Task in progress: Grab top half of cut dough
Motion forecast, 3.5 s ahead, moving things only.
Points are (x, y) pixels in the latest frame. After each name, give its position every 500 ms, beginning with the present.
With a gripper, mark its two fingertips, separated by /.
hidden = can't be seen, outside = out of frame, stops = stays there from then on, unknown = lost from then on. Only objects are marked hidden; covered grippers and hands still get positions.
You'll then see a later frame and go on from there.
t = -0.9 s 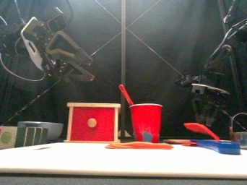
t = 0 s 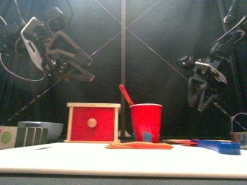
left gripper: (91, 62)/(93, 78) (88, 60)/(91, 77) (85, 59)/(88, 75) (82, 57)/(85, 73) (104, 77)/(104, 90) (128, 98)/(124, 108) (139, 127)/(135, 131) (136, 143)/(133, 142)
right gripper: (191, 107)/(200, 111) (191, 89)/(194, 99) (192, 72)/(188, 87) (192, 55)/(181, 75) (192, 54)/(181, 74) (192, 54)/(181, 74) (197, 60)/(184, 79) (200, 63)/(187, 82)

